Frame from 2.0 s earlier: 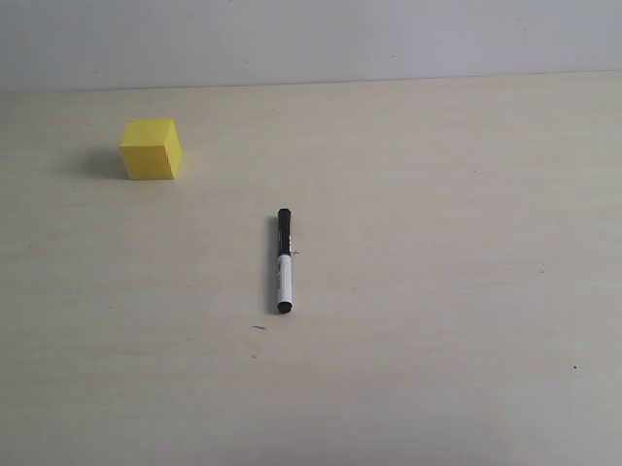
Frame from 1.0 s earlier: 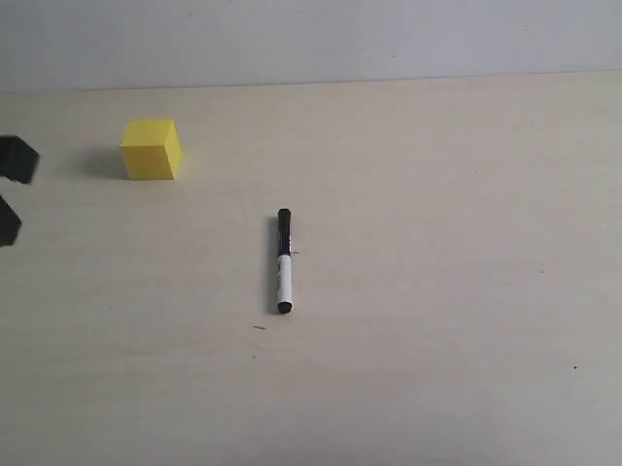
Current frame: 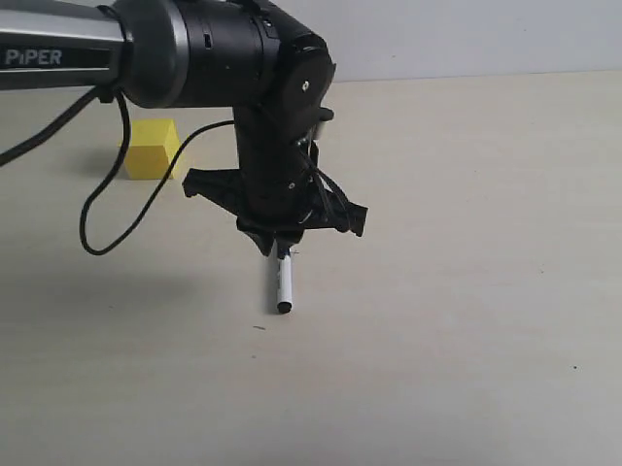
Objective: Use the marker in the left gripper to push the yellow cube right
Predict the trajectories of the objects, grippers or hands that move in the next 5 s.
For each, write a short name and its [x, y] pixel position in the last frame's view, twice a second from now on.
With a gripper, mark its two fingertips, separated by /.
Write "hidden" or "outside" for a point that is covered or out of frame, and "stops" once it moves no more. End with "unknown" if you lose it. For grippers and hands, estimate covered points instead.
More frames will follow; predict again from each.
black and white marker: [284, 260] [284, 260] [284, 260] [284, 260] [277, 254] [261, 239] [179, 201] [52, 148] [25, 128] [49, 143] [67, 150]
robot's left gripper: [267, 249]/[278, 251] [259, 261]/[299, 267] [272, 258]/[310, 263] [272, 267]/[310, 272] [271, 279]/[309, 284] [280, 276]/[298, 279] [99, 214]/[120, 223] outside [16, 129]/[20, 142] [41, 146]/[43, 160] [55, 148]/[56, 163]

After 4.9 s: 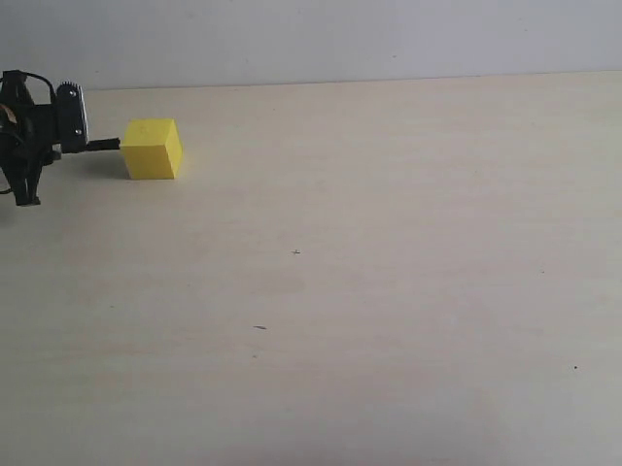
yellow cube: [151, 149] [169, 149] [223, 149] [225, 148] [266, 146] [268, 146] [290, 145] [294, 145] [307, 146] [316, 147] [317, 148]
black and white marker: [64, 149] [89, 158] [113, 156] [123, 164] [183, 157] [185, 151] [193, 141] [194, 138] [187, 144] [230, 144] [233, 140]
robot's left gripper: [55, 146]/[56, 160] [94, 156]/[94, 170] [110, 156]/[112, 170] [113, 164]/[114, 179] [177, 156]/[177, 170] [188, 151]/[189, 165] [187, 146]/[189, 160] [191, 139]/[192, 153] [177, 150]/[179, 164] [232, 147]/[233, 161] [207, 151]/[209, 165]

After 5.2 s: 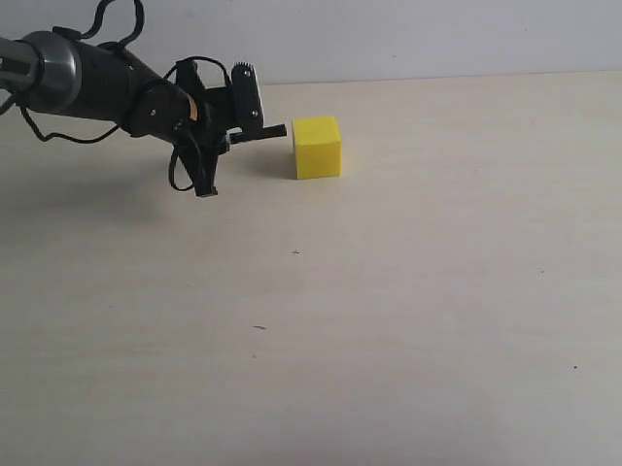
yellow cube: [317, 148] [334, 147] [367, 146] [391, 144] [399, 145] [408, 147] [413, 146] [423, 146] stops
black and white marker: [231, 139] [225, 143] [275, 145] [294, 144] [297, 140] [326, 138] [325, 136] [336, 133] [331, 118] [337, 106] [350, 105]
robot's left gripper: [223, 143]/[225, 157] [231, 150]/[232, 164] [236, 148]/[236, 161] [286, 146]/[287, 160] [297, 133]/[298, 147] [304, 142]/[305, 156] [334, 142]/[335, 157] [337, 138]/[335, 152] [326, 120]/[324, 134] [328, 107]/[324, 121] [354, 104]/[351, 117]

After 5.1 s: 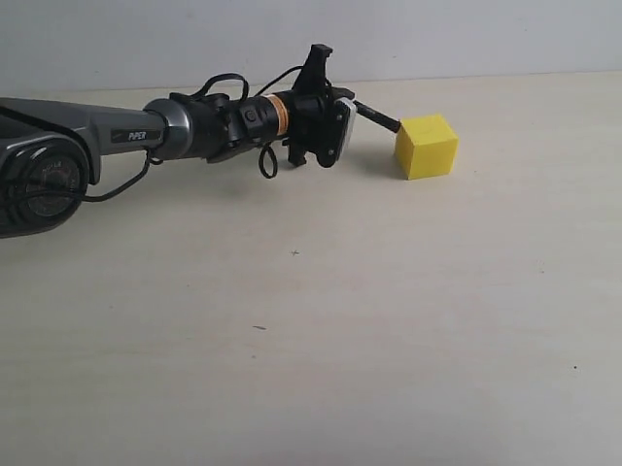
black and white marker: [352, 105] [345, 103] [267, 85] [235, 148] [257, 201] [290, 248] [295, 255] [294, 253] stops
robot's left gripper: [356, 100]/[352, 114] [348, 99]/[346, 113] [259, 85]/[265, 98] [201, 158]/[215, 163] [308, 226]/[327, 229] [293, 269]/[312, 271] [285, 264]/[304, 263] [290, 255]/[308, 253] [284, 265]/[306, 264] [263, 250]/[316, 254] [295, 159]/[298, 159]

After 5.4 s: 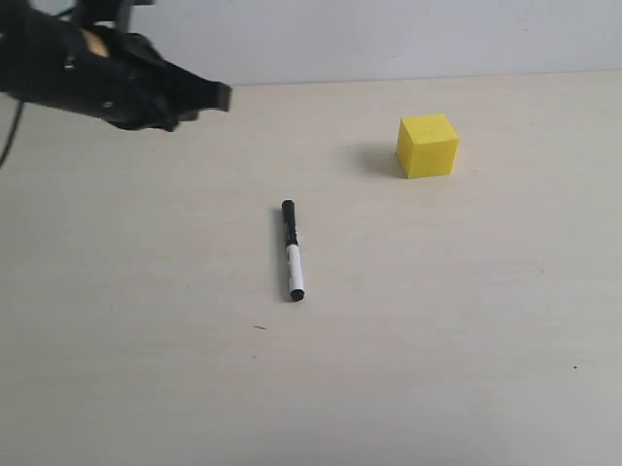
robot's left gripper: [209, 120]/[210, 120] outside outside outside outside outside outside outside stops

